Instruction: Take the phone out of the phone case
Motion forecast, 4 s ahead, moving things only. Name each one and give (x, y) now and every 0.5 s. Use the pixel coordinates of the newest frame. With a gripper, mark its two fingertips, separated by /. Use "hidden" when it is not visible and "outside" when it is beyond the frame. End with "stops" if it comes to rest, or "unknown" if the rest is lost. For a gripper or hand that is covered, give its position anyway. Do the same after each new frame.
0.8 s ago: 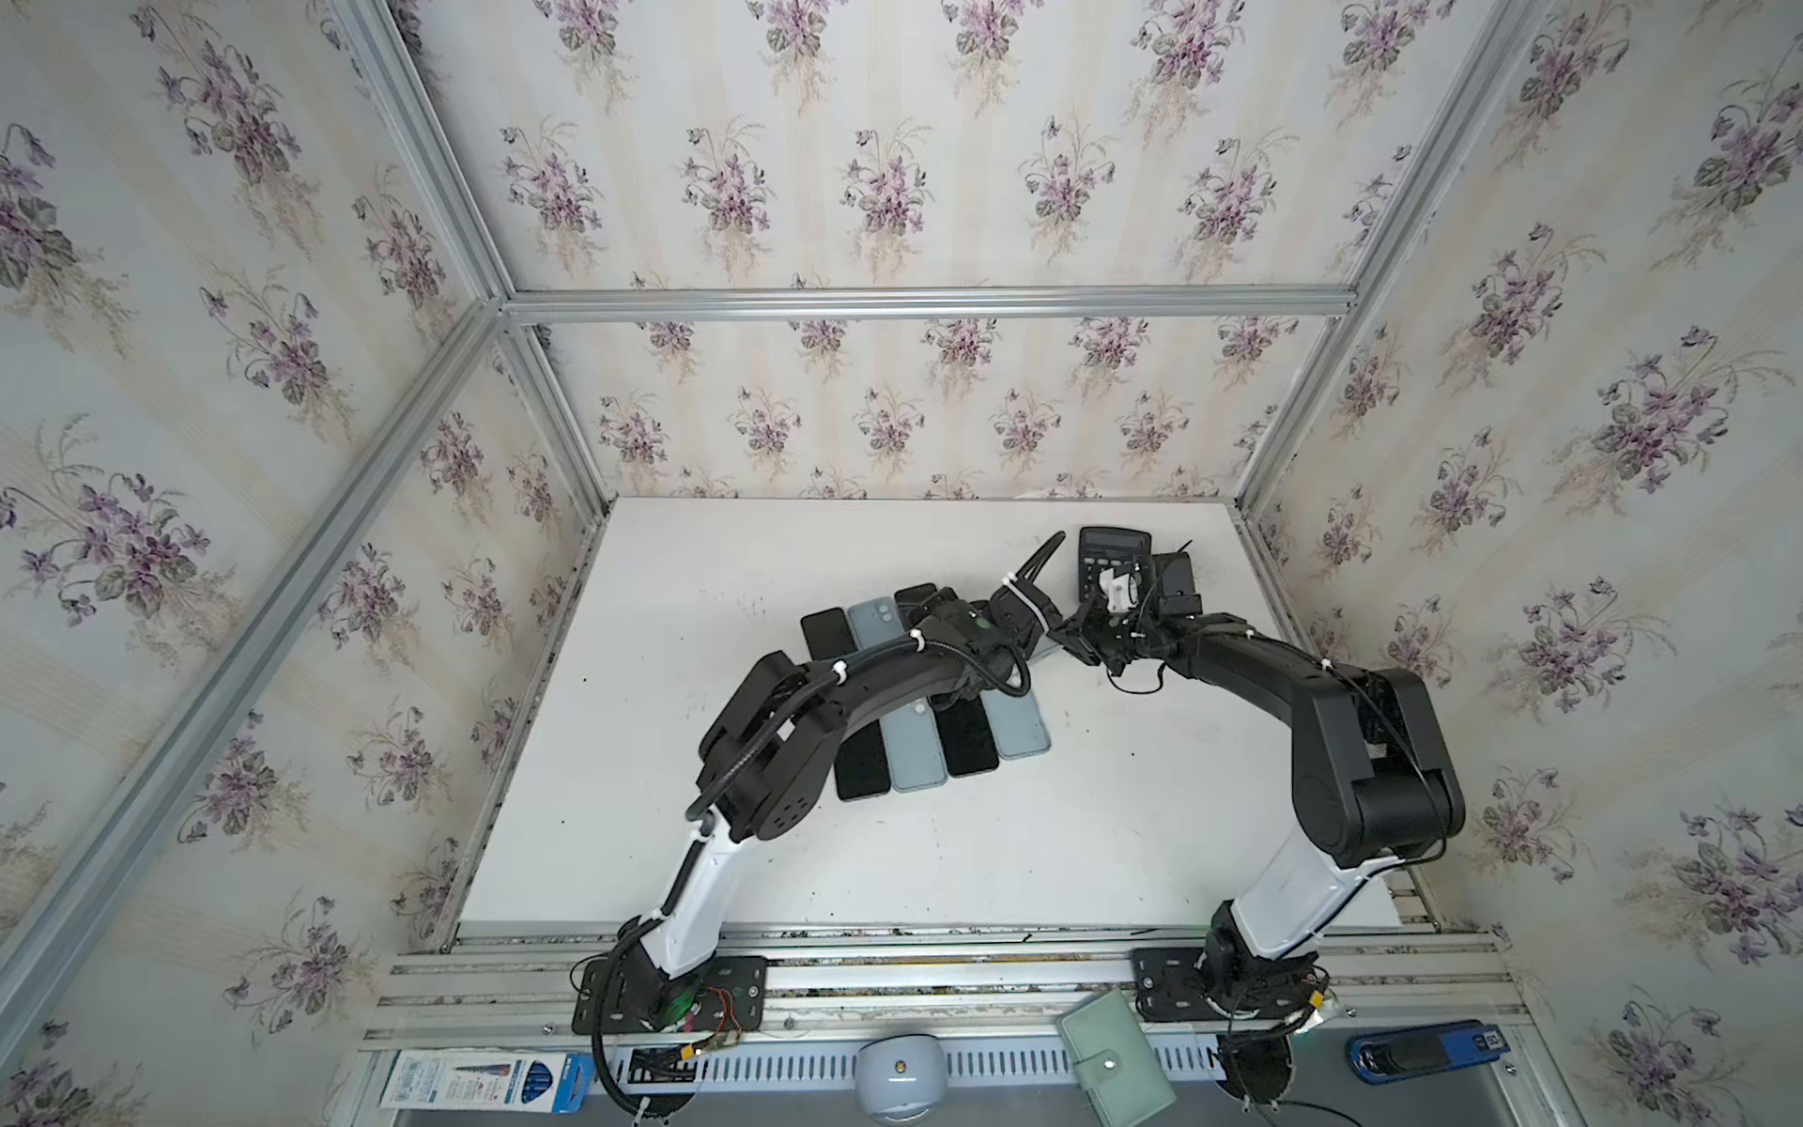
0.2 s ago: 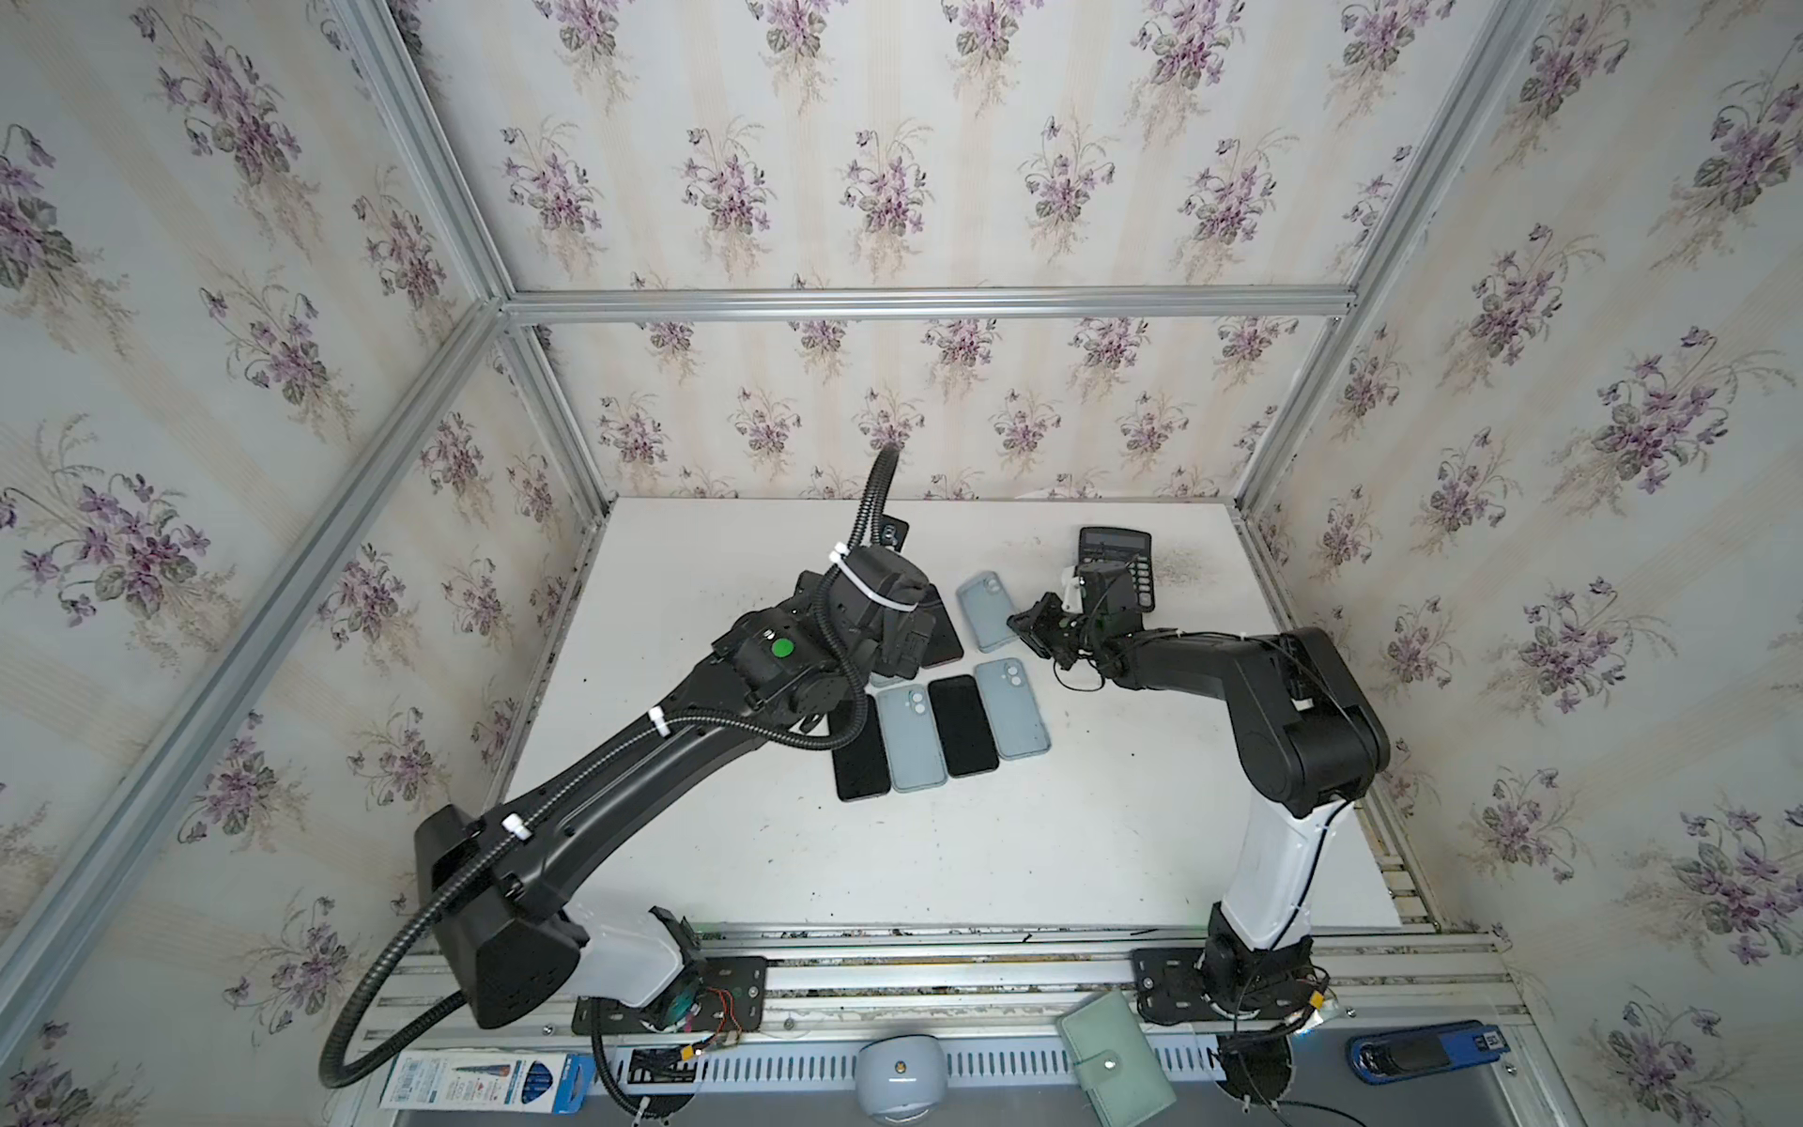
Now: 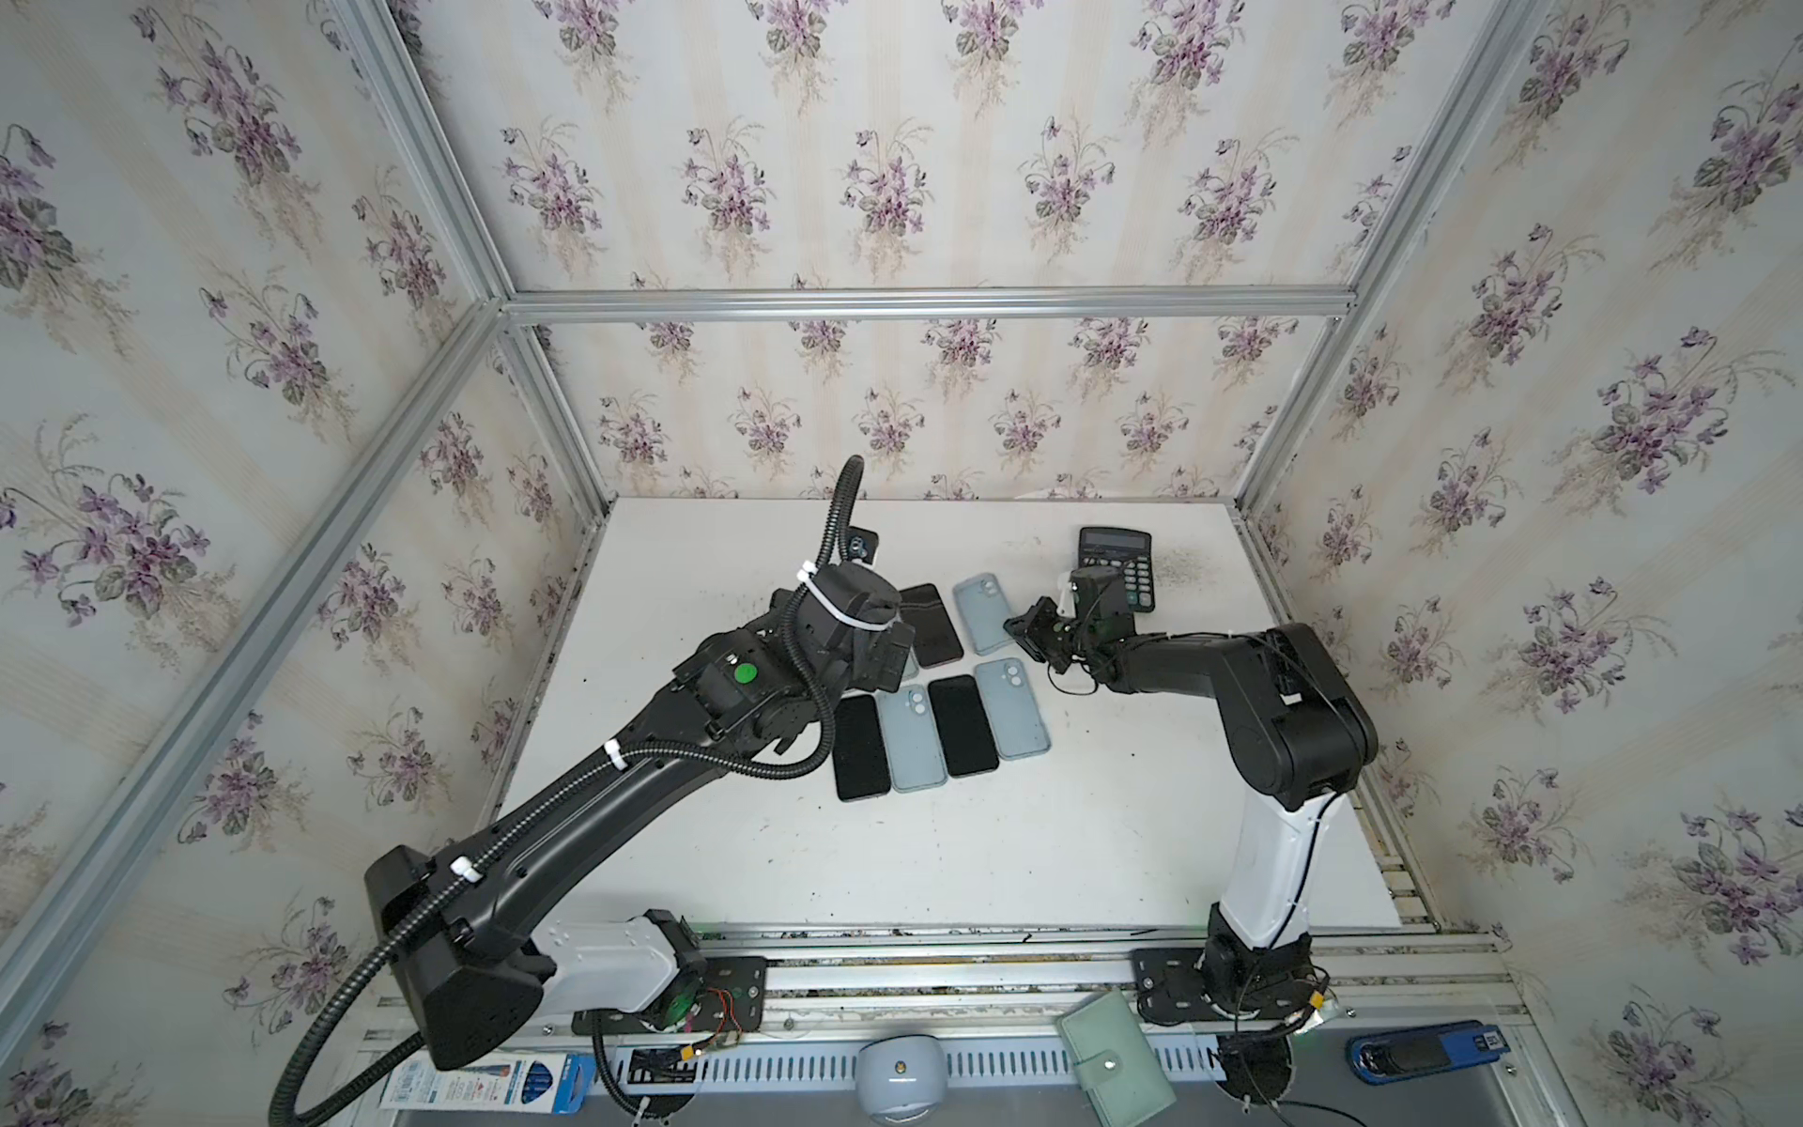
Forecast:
robot's left gripper: (810, 607)/(892, 631) (775, 620)/(860, 635) (756, 627)/(842, 638) (683, 652)/(770, 641) (577, 723)/(654, 686) (651, 668)/(723, 657) (679, 653)/(748, 653) stops
robot's right gripper: (1005, 625)/(1007, 628) (999, 625)/(1010, 637) (994, 608)/(1019, 627) (1024, 577)/(1076, 591) (1131, 633)/(1204, 636) (1145, 698)/(1218, 705) (1129, 665)/(1200, 667) (1133, 643)/(1203, 647) (1130, 644)/(1199, 646)

